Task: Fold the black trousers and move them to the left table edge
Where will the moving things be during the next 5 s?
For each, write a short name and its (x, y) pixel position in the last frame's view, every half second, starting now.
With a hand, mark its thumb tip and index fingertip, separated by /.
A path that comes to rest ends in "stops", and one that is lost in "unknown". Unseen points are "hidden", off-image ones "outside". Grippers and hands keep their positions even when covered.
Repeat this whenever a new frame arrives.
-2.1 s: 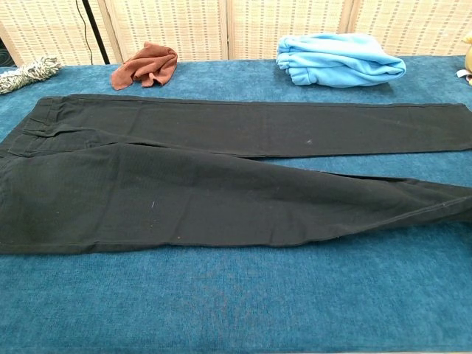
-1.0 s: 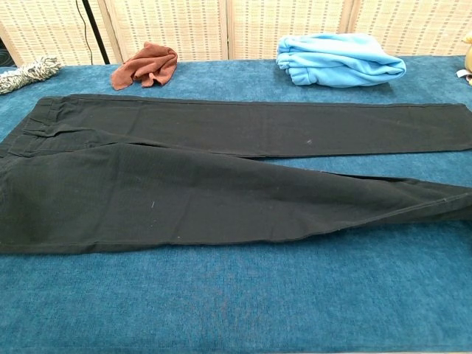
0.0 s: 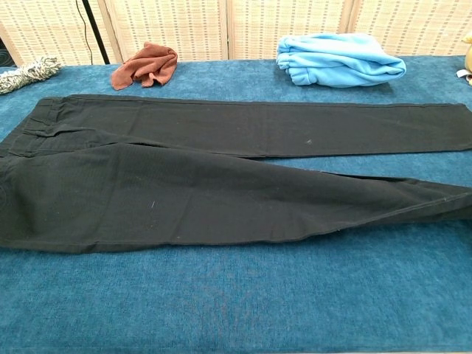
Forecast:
black trousers: (214, 170) (214, 170) (214, 169) (218, 161) (226, 148) (229, 141) (227, 138) (222, 132) (220, 129) (218, 126) (218, 117)
left robot hand: outside outside outside outside outside outside (10, 100)/(15, 84) (11, 93)/(15, 77) (19, 88)/(22, 72) (29, 81)/(32, 66) (32, 79)/(34, 64)
right robot hand: outside outside outside outside outside (464, 123)/(455, 111) (454, 107)/(441, 98) (457, 99)/(445, 90) (451, 94)/(439, 86) (441, 88)/(430, 80) (442, 87)/(431, 80)

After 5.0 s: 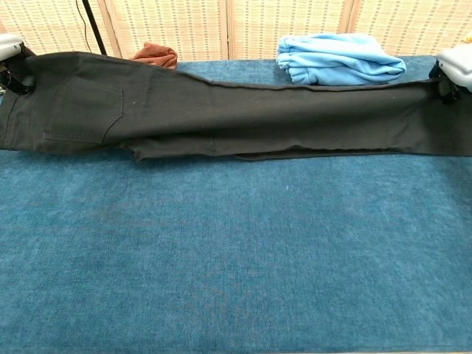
black trousers: (218, 117) (218, 117) (216, 124) (212, 125) (210, 124) (219, 127) (225, 129) stops
left robot hand: (32, 79)/(34, 64) (37, 82)/(40, 68) (42, 85)/(45, 71) (41, 77)/(45, 64) (40, 74)/(44, 61) (43, 80)/(52, 53) (44, 91)/(54, 34) outside outside outside outside
right robot hand: (442, 87)/(431, 80) (441, 87)/(431, 80) (441, 107)/(430, 70) (450, 102)/(443, 38) outside outside outside outside outside outside outside

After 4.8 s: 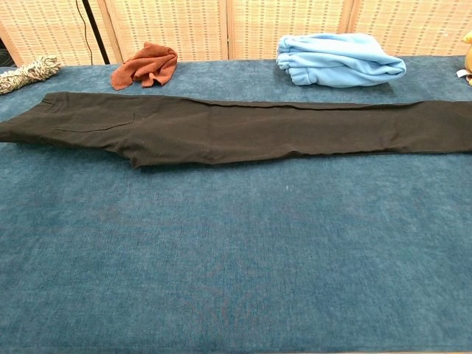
black trousers: (225, 129) (225, 129) (225, 129) (225, 129) (225, 129) (221, 130) (184, 133) (141, 138) (104, 146) (106, 154) (122, 146)
left robot hand: outside (18, 156)/(34, 94) (25, 147)/(41, 109) (30, 144)/(42, 122) (27, 136)/(37, 125) (21, 132)/(30, 122) outside outside outside outside outside

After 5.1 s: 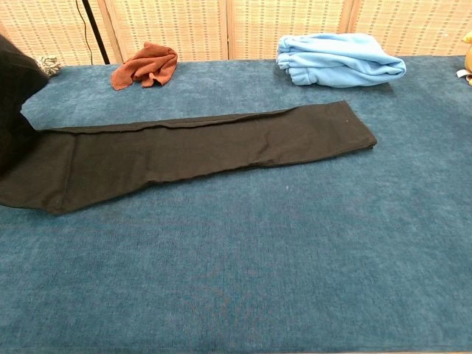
black trousers: (125, 145) (152, 130) (192, 133) (216, 132) (225, 136) (221, 143) stops
left robot hand: outside (96, 38)/(110, 27) (188, 53)/(202, 41) (248, 59)/(263, 52) (276, 66)/(291, 59) (285, 72)/(341, 0) (220, 75)/(254, 0) (103, 118)/(145, 37) (64, 149)/(110, 85) (57, 179)/(103, 133) (86, 187)/(127, 151)

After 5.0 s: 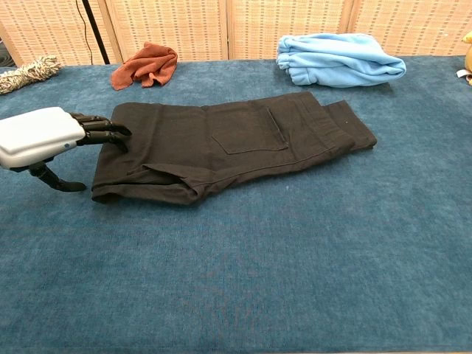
black trousers: (221, 145) (221, 145) (221, 144) (220, 142) (195, 143) (162, 145) (163, 142) (183, 146) (198, 146) (206, 148) (208, 149)
left robot hand: (86, 187)/(127, 151) (101, 181)/(139, 146) (103, 176)/(142, 153) (99, 171)/(132, 153) (62, 163)/(94, 144) (31, 147)/(64, 130) (62, 121)/(91, 101) (135, 120)/(161, 108) (187, 126)/(214, 115) (215, 135)/(243, 125) (229, 140)/(263, 131)

